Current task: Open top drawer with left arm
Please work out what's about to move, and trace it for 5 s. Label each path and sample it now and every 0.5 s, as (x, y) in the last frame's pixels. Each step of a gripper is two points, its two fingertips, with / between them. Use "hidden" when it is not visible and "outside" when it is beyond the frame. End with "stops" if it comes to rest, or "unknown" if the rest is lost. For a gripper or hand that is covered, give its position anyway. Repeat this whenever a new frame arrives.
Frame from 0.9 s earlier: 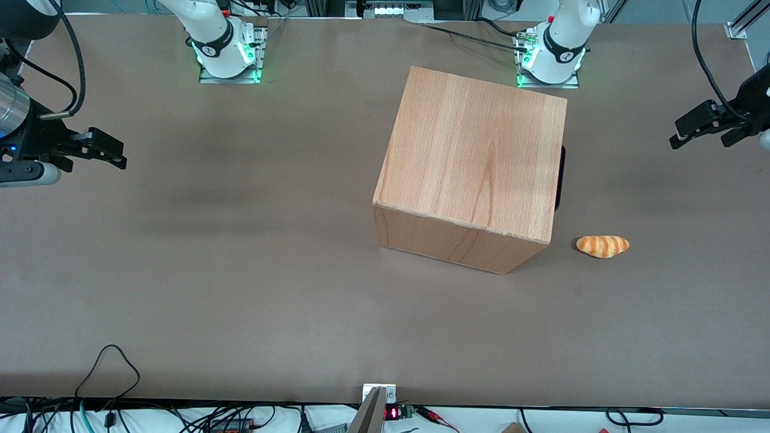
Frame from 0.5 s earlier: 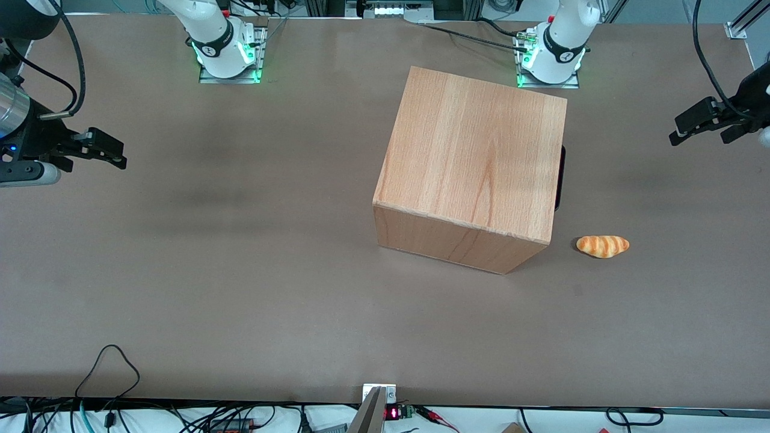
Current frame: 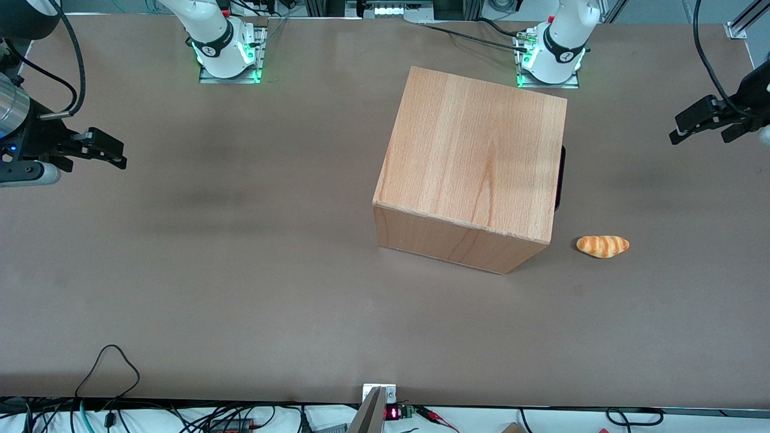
wooden top drawer with black handle: (492, 176) (492, 176) (492, 176) (492, 176) (492, 176) (493, 176) (496, 176) (509, 179) (549, 186) (587, 193) (605, 196)
right gripper: (673, 143)/(670, 135) (626, 155)/(625, 147) (588, 168)/(587, 161) (567, 176)/(567, 170) (561, 177)/(562, 170) (559, 181)/(560, 174) (558, 188)/(559, 181) (568, 194)/(569, 186) (611, 201)/(611, 193) (652, 206)/(654, 199) (670, 210)/(672, 202)

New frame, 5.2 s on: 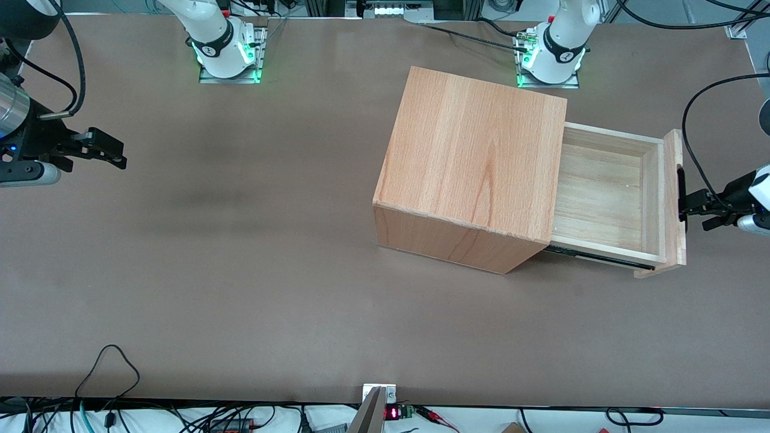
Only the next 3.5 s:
right gripper: (679, 212)/(680, 203) (682, 214)/(683, 207) (708, 212)/(707, 205) (710, 173)/(707, 165) (711, 133)/(707, 124) (683, 123)/(680, 114) stops

